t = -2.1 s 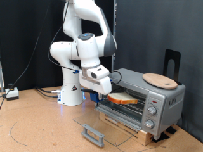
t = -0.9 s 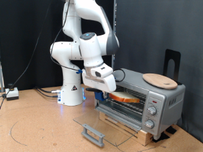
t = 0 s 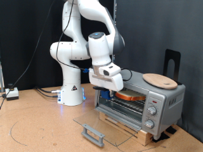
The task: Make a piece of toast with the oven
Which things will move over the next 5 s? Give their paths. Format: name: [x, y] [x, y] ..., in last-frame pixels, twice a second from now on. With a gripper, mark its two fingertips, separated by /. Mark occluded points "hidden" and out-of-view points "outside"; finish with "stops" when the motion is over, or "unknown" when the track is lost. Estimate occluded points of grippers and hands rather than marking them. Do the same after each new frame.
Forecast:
fork with blue grip block: [108, 93] [94, 95] [87, 95] [89, 88] [90, 75] [96, 73] [111, 72] [121, 73] [124, 72] [128, 71] [128, 71]
gripper: [110, 96]/[104, 94] [96, 98]/[91, 96] [88, 98]/[84, 96] [91, 91]/[88, 89] [91, 77]/[88, 76] [99, 75]/[94, 74] [113, 73]/[107, 73] [124, 73]/[118, 73] [131, 72]/[125, 71] [132, 71]/[123, 70] [130, 60]/[118, 62]

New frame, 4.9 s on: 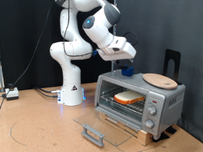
gripper: [131, 63]/[119, 64] [128, 59]/[116, 60] [116, 64]/[105, 65] [102, 67]/[93, 68] [95, 69]/[88, 69] [94, 67]/[95, 62] [93, 68]/[95, 62] [90, 75]/[95, 65] [87, 81]/[91, 69] [86, 81]/[89, 66] [78, 76]/[82, 59]

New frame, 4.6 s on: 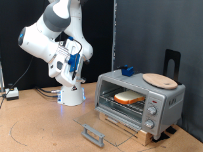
glass oven door with gray handle: [105, 127] [105, 127] [105, 127] [105, 127] [105, 127] [105, 127] [105, 127] [105, 127] [105, 127] [105, 127] [106, 118]
gripper: [84, 80]/[88, 64] [76, 77]/[81, 60] [74, 80]/[80, 63] [72, 87]/[78, 70] [70, 94]/[78, 77] [64, 111]/[74, 94] [64, 115]/[73, 99] [62, 126]/[72, 111] [71, 127]/[79, 112] [80, 123]/[87, 109] [84, 109]/[88, 94]

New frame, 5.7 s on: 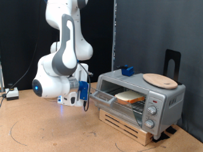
glass oven door with gray handle: [114, 106] [118, 102] [121, 99] stops
gripper: [90, 93]/[92, 77] [96, 87]/[99, 72] [99, 87]/[103, 72] [89, 95]/[95, 80] [98, 89]/[101, 73] [107, 92]/[110, 74] [117, 91]/[117, 73] [121, 98]/[124, 80] [130, 103]/[132, 83] [134, 118]/[138, 100] [136, 130]/[139, 111]

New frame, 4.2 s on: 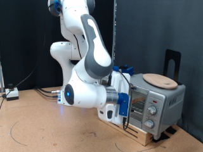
gripper: [132, 109]/[135, 90] [135, 124]/[139, 105] [136, 133]/[139, 114] [137, 137]/[140, 119] [143, 135]/[145, 117] [146, 135]/[149, 116] [149, 128]/[150, 120] [149, 126]/[149, 123] stops

